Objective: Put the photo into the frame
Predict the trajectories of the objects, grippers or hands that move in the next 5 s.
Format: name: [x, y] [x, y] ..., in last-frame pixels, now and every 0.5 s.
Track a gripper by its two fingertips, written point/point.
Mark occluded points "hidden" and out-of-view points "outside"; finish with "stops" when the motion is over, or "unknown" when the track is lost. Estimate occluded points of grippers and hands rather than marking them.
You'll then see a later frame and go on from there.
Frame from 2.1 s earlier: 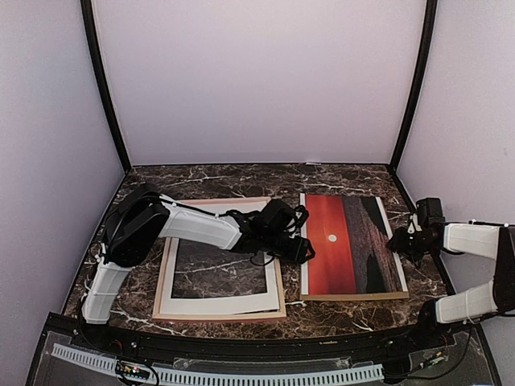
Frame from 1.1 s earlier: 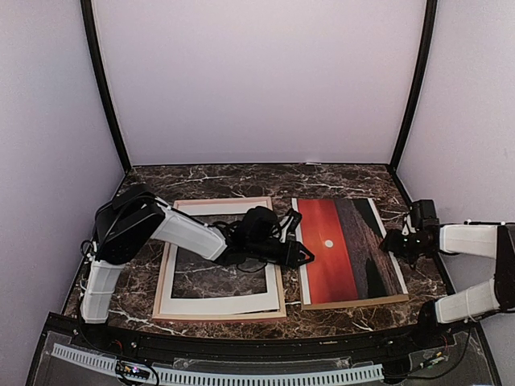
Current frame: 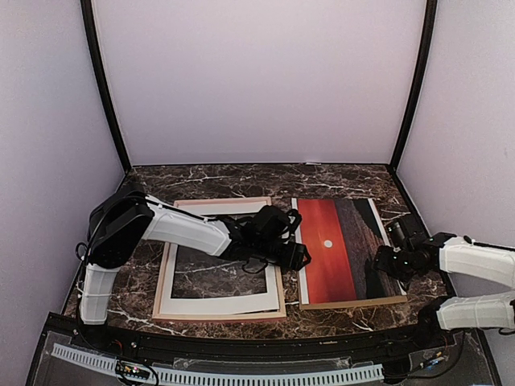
red sunset photo: [343, 245] [343, 245] [343, 245] [345, 247] [345, 250] [344, 253] [343, 257] [343, 259] [340, 263] [334, 259] [328, 248]
robot's left gripper: [289, 255]/[308, 259] [287, 254]/[308, 258] [291, 259]/[312, 269] [304, 279]/[317, 305] [306, 282]/[316, 309] [311, 289]/[316, 318] [311, 298]/[313, 326] [309, 302]/[311, 320] [303, 307]/[304, 321] [294, 303]/[296, 316] [291, 290]/[295, 303]
robot's right gripper: [374, 262]/[395, 271] [360, 260]/[377, 268] [372, 253]/[391, 265] [372, 258]/[392, 268] [370, 259]/[390, 269] [368, 261]/[388, 271] [367, 258]/[387, 268] [367, 257]/[387, 267] [369, 257]/[388, 267] [374, 251]/[394, 261] [376, 256]/[396, 267]

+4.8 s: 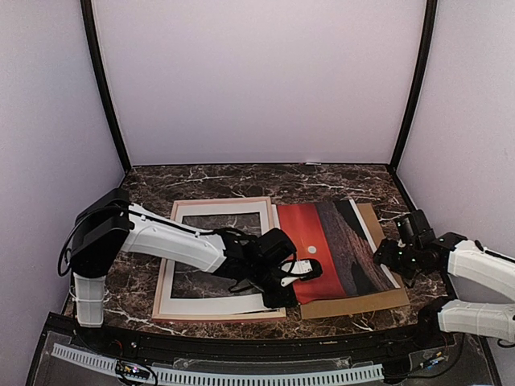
red sunset photo: [328, 249] [326, 245] [325, 242] [327, 243] [348, 231] [362, 206] [326, 205] [310, 218] [294, 231] [281, 241] [283, 239]
robot's left gripper: [292, 293]/[295, 305] [289, 285]/[294, 297] [289, 283]/[294, 295] [288, 281]/[295, 296] [282, 261]/[300, 286] [248, 225]/[273, 232] [213, 221]/[237, 216] [208, 227]/[228, 214] [223, 243]/[239, 229] [239, 240]/[248, 231] [246, 234]/[246, 234]
robot's right gripper: [375, 255]/[396, 266] [375, 260]/[394, 271] [375, 262]/[386, 269] [381, 261]/[383, 262] [398, 215]/[398, 215] [383, 184]/[384, 184] [294, 220]/[294, 220] [253, 254]/[253, 253] [244, 256]/[244, 256] [240, 258]/[241, 258] [240, 267]/[245, 264]

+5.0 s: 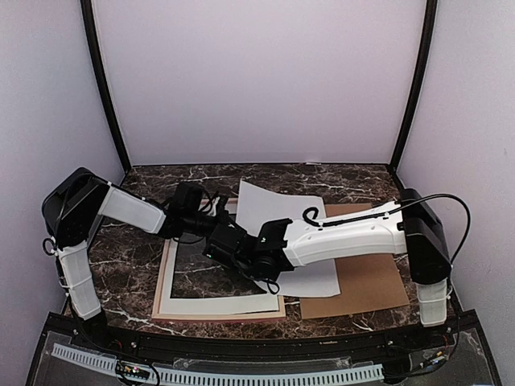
red sunset photo: [283, 239] [277, 238] [245, 241] [227, 247] [221, 253] stops
robot's left gripper: [245, 235]/[246, 234] [241, 227]/[241, 227] [209, 221]/[209, 221] [182, 242]/[183, 242] [176, 253]/[176, 252] [178, 250]/[179, 250] [180, 248]/[181, 247] [177, 249]/[182, 246] [172, 250]/[184, 245] [163, 250]/[180, 244] [170, 245]/[187, 242]
robot's right gripper: [240, 266]/[244, 263] [242, 261]/[266, 249] [295, 239]/[317, 235] [292, 253]/[314, 248] [281, 259]/[302, 254] [280, 258]/[300, 253] [278, 257]/[298, 252] [274, 259]/[294, 254] [255, 275]/[273, 268] [247, 291]/[264, 284] [255, 305]/[270, 298]

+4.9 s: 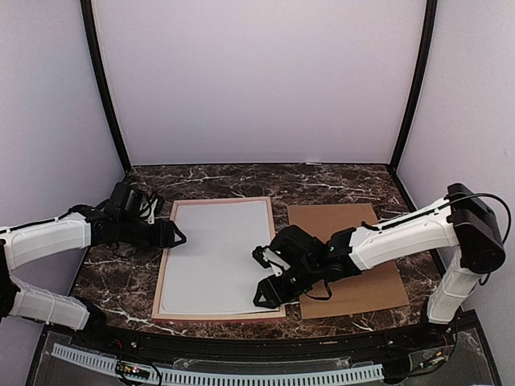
brown backing board: [342, 254] [342, 254] [342, 254] [342, 254] [342, 254] [342, 254] [342, 254] [341, 255] [340, 256] [340, 249] [340, 241]
robot's left gripper: [168, 244]/[185, 239] [175, 264]/[194, 262] [169, 271]/[189, 270] [162, 268]/[182, 267] [186, 247]/[207, 247] [255, 242]/[282, 247] [283, 254]/[311, 259] [288, 253]/[315, 258] [289, 255]/[315, 257] [285, 253]/[311, 255] [290, 256]/[315, 257]
robot's right gripper: [255, 304]/[270, 297] [255, 308]/[270, 302] [253, 307]/[270, 299] [288, 260]/[310, 257] [336, 237]/[360, 239] [379, 235]/[403, 244] [376, 239]/[398, 249] [373, 236]/[393, 246] [371, 237]/[387, 247] [376, 215]/[386, 223] [370, 213]/[376, 220]

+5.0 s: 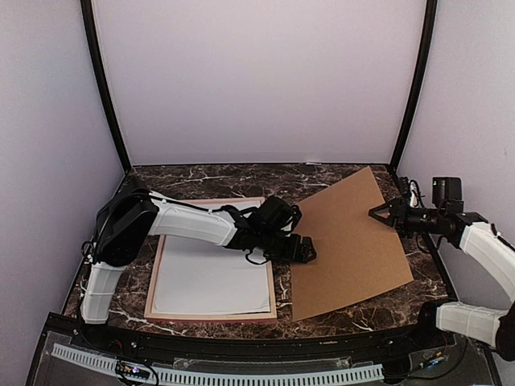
brown backing board: [340, 240] [338, 237] [332, 233] [314, 229] [298, 225] [298, 227] [298, 230] [303, 257] stops
robot's left gripper: [290, 256]/[315, 257] [292, 257]/[317, 258] [298, 241]/[323, 241] [292, 193]/[317, 188] [281, 178]/[307, 171] [271, 177]/[291, 171] [260, 184]/[282, 179] [253, 208]/[273, 203] [238, 236]/[262, 233] [242, 251]/[264, 246] [248, 255]/[267, 249]
robot's right gripper: [370, 213]/[376, 220] [363, 197]/[369, 206] [349, 192]/[357, 201] [323, 187]/[331, 196] [290, 195]/[300, 201] [284, 194]/[293, 201] [281, 204]/[291, 210] [288, 216]/[300, 221] [337, 230]/[358, 236] [336, 238]/[356, 243] [337, 243]/[355, 248]

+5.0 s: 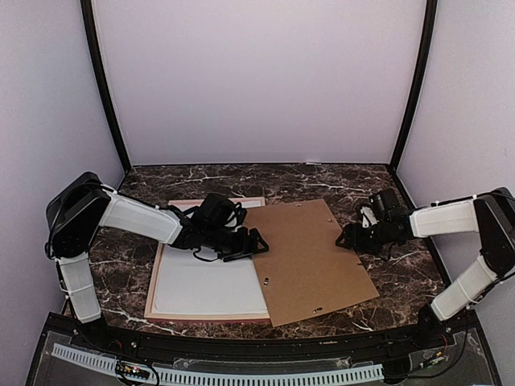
brown backing board: [303, 257] [302, 257] [308, 257] [311, 254] [310, 248] [273, 237] [225, 230] [208, 232] [208, 235] [210, 239] [211, 240]
robot's left gripper: [248, 255]/[268, 249] [253, 255]/[269, 247] [260, 250]/[268, 244] [264, 243]/[267, 240] [268, 232]/[269, 231] [225, 211]/[225, 210] [169, 202]/[170, 202] [155, 203]/[155, 202] [160, 204]/[160, 203] [163, 209]/[163, 208] [166, 211]/[166, 210]
robot's right gripper: [337, 243]/[354, 248] [337, 247]/[354, 252] [333, 252]/[349, 257] [332, 252]/[348, 257] [333, 247]/[349, 253] [337, 229]/[355, 234] [323, 231]/[341, 235] [300, 238]/[317, 240] [297, 238]/[313, 239] stops

